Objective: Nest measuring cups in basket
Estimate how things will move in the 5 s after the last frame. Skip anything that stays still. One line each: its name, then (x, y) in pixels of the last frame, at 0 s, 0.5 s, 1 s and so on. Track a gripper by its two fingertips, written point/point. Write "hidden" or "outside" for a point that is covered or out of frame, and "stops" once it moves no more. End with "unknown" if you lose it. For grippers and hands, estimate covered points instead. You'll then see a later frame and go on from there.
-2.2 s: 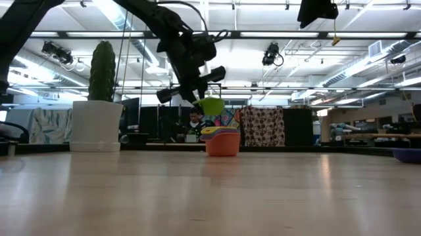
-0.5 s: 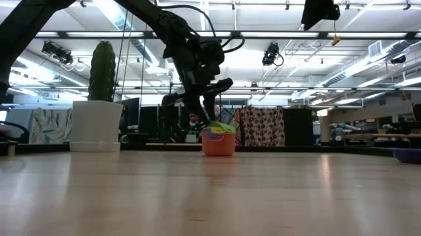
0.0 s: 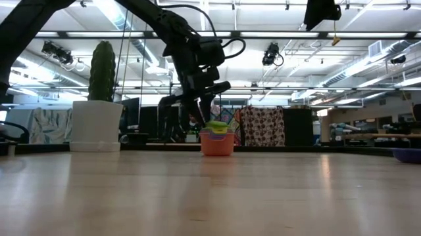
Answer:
dark purple measuring cup: (410, 155) (410, 155) (410, 155) (410, 155) (410, 155) (410, 155) (410, 155) (410, 156) (384, 145) (331, 119) (258, 83)
robot's left gripper: (209, 126)/(205, 128) (202, 129)/(199, 130) (205, 119)/(202, 120) (206, 80)/(204, 81) (197, 65)/(197, 64) (180, 63)/(179, 62) (179, 55)/(179, 54) (181, 54)/(181, 53) (181, 54)/(181, 53) (161, 64)/(161, 64) (153, 93)/(154, 92)
robot's right gripper: (306, 25)/(307, 30) (306, 24)/(308, 29) (306, 24)/(308, 29) (326, 24)/(328, 30) (362, 52)/(362, 58) (404, 107)/(402, 109) (419, 142)/(416, 142) (414, 157)/(411, 156) (392, 158)/(393, 158) (326, 106)/(327, 107) (265, 85)/(265, 85)

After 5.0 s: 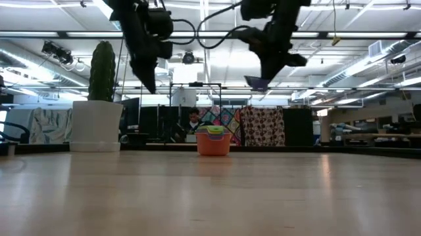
dark purple measuring cup: (258, 83) (234, 98) (215, 111) (216, 118) (214, 129) stops
robot's left gripper: (153, 93)/(154, 92) (159, 113)/(159, 113) (157, 115)/(157, 114) (157, 115)/(157, 114) (157, 115)/(157, 114) (156, 115)/(156, 115) (160, 112)/(160, 111) stops
robot's right gripper: (265, 85)/(265, 85) (231, 96)/(232, 96) (219, 114)/(220, 114) (220, 120)/(220, 120) (217, 118)/(220, 120) (224, 104)/(225, 106) (271, 72)/(271, 72) (268, 79)/(266, 84) (269, 92)/(264, 98) (257, 91)/(252, 97) (246, 90)/(243, 95)

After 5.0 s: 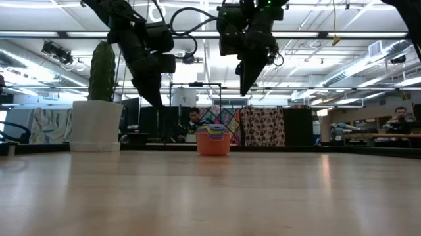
robot's left gripper: (162, 111)/(162, 111) (175, 105)/(175, 104) (187, 98)/(187, 97) (189, 96)/(189, 95) (189, 96)/(189, 95) (189, 96)/(189, 95) (189, 96)/(189, 95) (189, 96)/(189, 95) (189, 96)/(189, 95) (189, 96)/(189, 95) (192, 93)/(192, 92)
robot's right gripper: (246, 90)/(243, 96) (243, 89)/(240, 94) (232, 91)/(231, 97) (237, 110)/(232, 112) (238, 109)/(228, 112) (228, 107)/(220, 109) (239, 124)/(222, 118) (231, 123)/(215, 115) (231, 130)/(214, 121) (229, 134)/(213, 125) (228, 142)/(212, 132)

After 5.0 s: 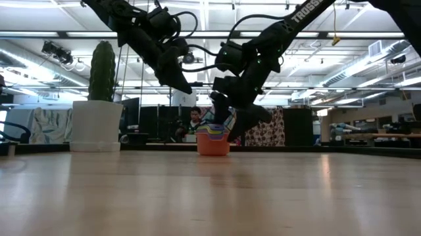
robot's right gripper: (229, 142)/(212, 132) (227, 141)/(212, 132) (223, 139)/(209, 130) (225, 140)/(211, 131) (223, 138)/(213, 132) (222, 140)/(214, 134) (222, 140)/(213, 134) (220, 139)/(214, 135) (219, 138)/(214, 135) stops

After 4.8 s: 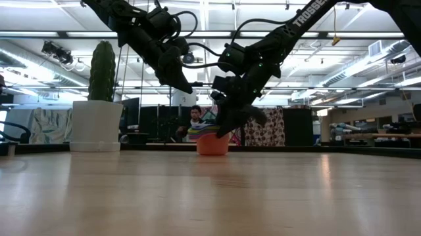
green measuring cup: (209, 133) (208, 133) (211, 133) (217, 131) (216, 131) (222, 123) (233, 111) (245, 101) (262, 79) (305, 59) (350, 43)
dark purple measuring cup: (209, 129) (209, 129) (212, 129) (217, 127) (216, 127) (221, 119) (232, 107) (245, 96) (262, 74) (304, 52) (349, 36)
orange measuring cup: (211, 144) (210, 144) (214, 144) (221, 142) (220, 142) (226, 136) (238, 123) (251, 112) (269, 93) (312, 73) (358, 59)
yellow measuring cup: (209, 136) (208, 136) (211, 136) (218, 134) (217, 134) (222, 127) (234, 114) (247, 104) (264, 82) (306, 62) (351, 47)
lavender-blue measuring cup: (209, 138) (209, 138) (212, 138) (218, 136) (218, 136) (223, 129) (235, 117) (248, 106) (265, 85) (308, 65) (353, 51)
pink measuring cup: (210, 141) (209, 141) (213, 141) (220, 139) (218, 139) (224, 132) (236, 120) (249, 109) (267, 89) (310, 69) (355, 54)
robot's left gripper: (192, 93)/(193, 92) (192, 92)/(193, 92) (192, 92)/(193, 92) (192, 92)/(193, 92) (192, 92)/(193, 92) (192, 92)/(193, 92) (192, 92)/(193, 91) (194, 80)/(193, 77) (190, 81)/(189, 78) (186, 74)/(183, 71) (185, 67)/(181, 64)
robot's right gripper: (218, 138)/(214, 135) (217, 137)/(213, 135) (221, 138)/(217, 135) (226, 133)/(222, 131) (226, 133)/(222, 131) (232, 126)/(227, 125) (241, 108)/(237, 107) (254, 102)/(251, 101) (266, 80)/(263, 81) (315, 59)/(312, 62) (366, 37)/(360, 44)

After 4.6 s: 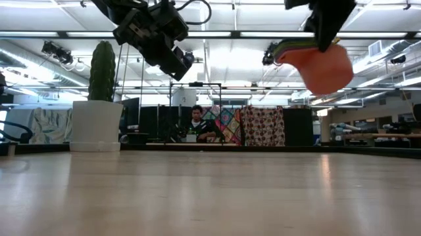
green measuring cup: (314, 55) (359, 40) (400, 26) (420, 16) hidden hidden hidden hidden hidden hidden hidden
dark purple measuring cup: (314, 49) (358, 32) (398, 17) (420, 8) hidden hidden hidden hidden hidden hidden hidden
orange measuring cup: (322, 69) (367, 56) (406, 44) (420, 34) hidden hidden hidden hidden hidden hidden hidden
yellow measuring cup: (316, 58) (360, 44) (401, 30) (420, 21) hidden hidden hidden hidden hidden hidden hidden
lavender-blue measuring cup: (318, 62) (362, 48) (403, 34) (420, 25) hidden hidden hidden hidden hidden hidden hidden
pink measuring cup: (320, 65) (364, 52) (404, 39) (420, 29) hidden hidden hidden hidden hidden hidden hidden
robot's left gripper: (185, 71)/(182, 69) (185, 67)/(181, 64) (187, 66)/(183, 63) (188, 65)/(185, 62) (195, 60)/(191, 57) (198, 58)/(195, 55) stops
robot's right gripper: (323, 54)/(320, 57) (379, 34)/(372, 41) outside/(413, 26) outside outside outside outside outside outside outside outside

